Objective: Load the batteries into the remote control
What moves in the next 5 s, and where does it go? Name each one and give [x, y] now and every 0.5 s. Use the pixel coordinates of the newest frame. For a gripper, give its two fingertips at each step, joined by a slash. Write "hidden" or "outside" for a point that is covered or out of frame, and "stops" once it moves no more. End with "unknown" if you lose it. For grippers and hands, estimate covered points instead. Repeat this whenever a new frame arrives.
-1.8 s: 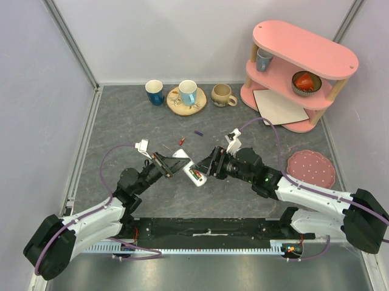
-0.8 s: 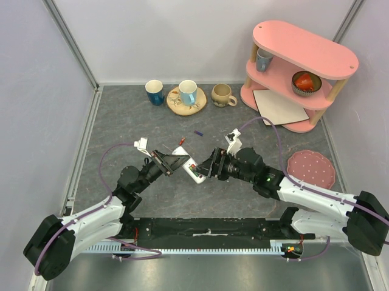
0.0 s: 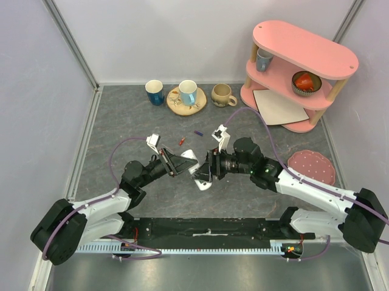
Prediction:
white remote control: [196, 170] [197, 170] [197, 170] [196, 170] [196, 172] [193, 178] [189, 183] [189, 184] [190, 184] [192, 179] [194, 175]
white battery cover: hidden hidden hidden hidden hidden [241, 155] hidden hidden hidden hidden [233, 150]
red and orange battery: hidden [202, 178] [202, 178] [202, 178] [201, 179] [197, 184] [194, 190] [194, 191] [194, 191] [196, 186] [199, 181]
green and orange battery: hidden [199, 179] [199, 179] [199, 179] [198, 180] [195, 185] [191, 191] [191, 192] [191, 192] [194, 187] [196, 182]
robot's left gripper: [197, 161]/[197, 160] [198, 161]/[197, 161] [198, 161]/[198, 161] [198, 161]/[197, 161] [198, 161]/[198, 161] [194, 169]/[193, 169] [190, 174]/[190, 175] [191, 175]/[191, 175] [191, 175]/[191, 175] [192, 175]/[192, 175] [195, 165]/[195, 165]
robot's right gripper: [192, 176]/[199, 172] [196, 173]/[200, 170] [196, 175]/[198, 173] [194, 176]/[200, 172] [203, 155]/[213, 150] [235, 163]/[251, 160] [238, 159]/[251, 156] [236, 159]/[246, 157] [238, 157]/[244, 156] [238, 159]/[243, 159] [233, 155]/[237, 154]

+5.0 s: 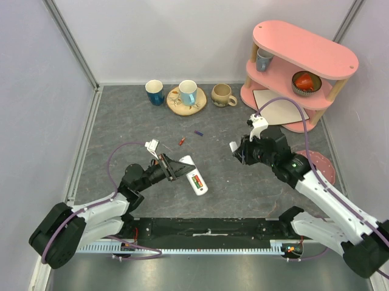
white remote control: [194, 175] [200, 170] [200, 171] [200, 172] [199, 173] [199, 173] [200, 173] [200, 174] [201, 174] stops
white battery cover: [235, 148] [216, 168] [207, 174] [204, 175] [203, 176] [202, 177] [202, 178] [203, 179] [204, 179] [205, 181] [206, 182]
red and orange battery: [198, 181] [205, 176] hidden hidden hidden hidden hidden hidden hidden hidden hidden
green and orange battery: [196, 182] [202, 177] [203, 178] [202, 178] hidden hidden hidden hidden hidden hidden hidden
robot's left gripper: [194, 166]/[195, 166] [200, 162]/[201, 161] [199, 163]/[201, 162] [199, 163]/[200, 162] [199, 165]/[200, 164] [199, 166]/[201, 164] [199, 165]/[201, 164] [200, 166]/[202, 164] stops
robot's right gripper: [234, 154]/[238, 152] [218, 174]/[221, 171] [210, 179]/[214, 176] [207, 180]/[211, 177] [206, 181]/[210, 178] [206, 182]/[209, 179] [205, 182]/[209, 179] [206, 182]/[210, 179] [207, 183]/[211, 180] [207, 183]/[210, 180] [202, 181]/[209, 176]

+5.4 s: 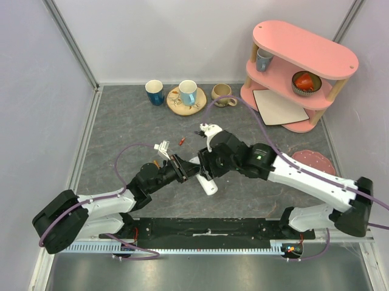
white remote control: [204, 176] [201, 173] [201, 175] [202, 175] [202, 175] [203, 174] hidden [245, 151] stops
robot's left gripper: [203, 167]/[205, 166] [202, 164]/[202, 163] [203, 166]/[203, 166] [203, 164]/[203, 164] [203, 163]/[202, 163] [196, 157]/[194, 156] [175, 163]/[178, 164] [169, 171]/[175, 170] [169, 171]/[175, 171] [170, 172]/[176, 172] [164, 175]/[175, 171]
robot's right gripper: [201, 173]/[211, 167] [208, 174]/[222, 167] [201, 179]/[208, 173] [200, 183]/[204, 178] [200, 181]/[201, 180] [210, 165]/[213, 163] [256, 146]/[260, 145] [254, 156]/[257, 155] [249, 156]/[254, 154] [242, 159]/[251, 155] [240, 145]/[259, 143]

